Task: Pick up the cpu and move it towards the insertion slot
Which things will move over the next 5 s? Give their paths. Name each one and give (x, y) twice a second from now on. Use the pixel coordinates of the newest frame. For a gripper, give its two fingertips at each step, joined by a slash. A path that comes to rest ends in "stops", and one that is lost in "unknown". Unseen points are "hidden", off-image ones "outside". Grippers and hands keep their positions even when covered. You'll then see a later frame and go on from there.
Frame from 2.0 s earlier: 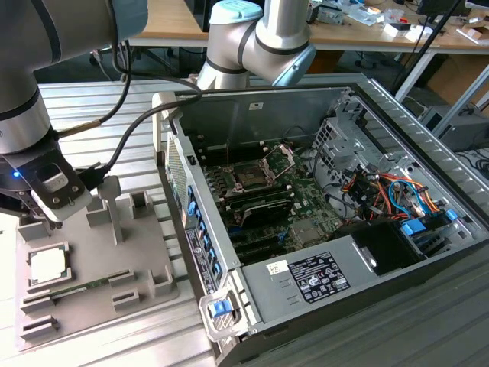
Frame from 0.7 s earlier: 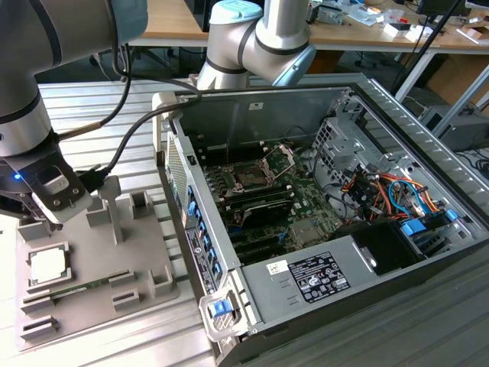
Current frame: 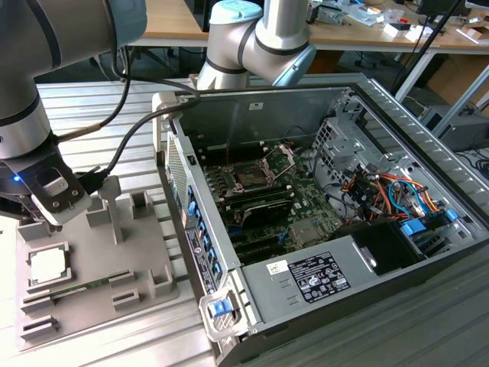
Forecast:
gripper: (70, 237)/(69, 237) (67, 238)/(66, 238) (65, 239)/(65, 239) (63, 239)/(63, 240) (61, 240)/(61, 240) (60, 241)/(60, 241) (59, 241)/(58, 242) (57, 242)/(56, 242) (55, 243)/(55, 243) stops

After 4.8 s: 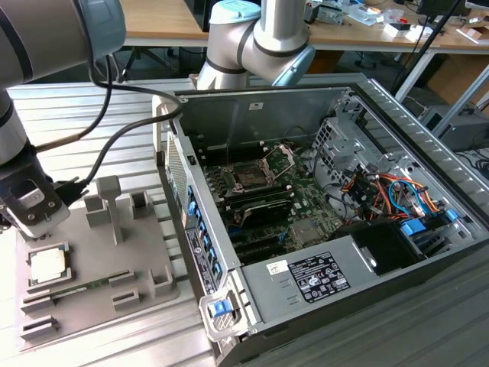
gripper: (54, 245)/(54, 245) (54, 247)/(54, 247) (54, 248)/(54, 248) (55, 250)/(54, 250) (55, 251)/(55, 251) (56, 251)/(55, 252) (56, 253)/(56, 253) (56, 253)/(56, 254) (56, 255)/(56, 255) stops

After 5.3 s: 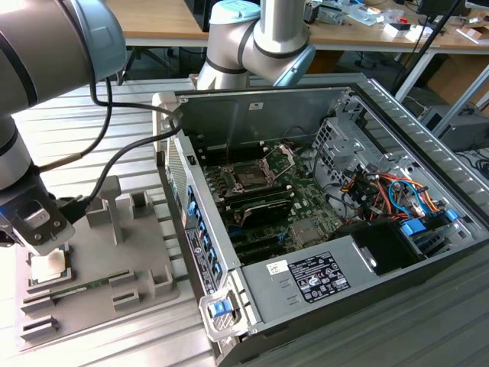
gripper: (57, 260)/(57, 260) (57, 261)/(57, 261) (58, 262)/(57, 262) (58, 263)/(58, 263) (58, 263)/(58, 263) (58, 263)/(58, 263) (60, 263)/(56, 264) (66, 261)/(49, 266) (73, 258)/(41, 268) stops

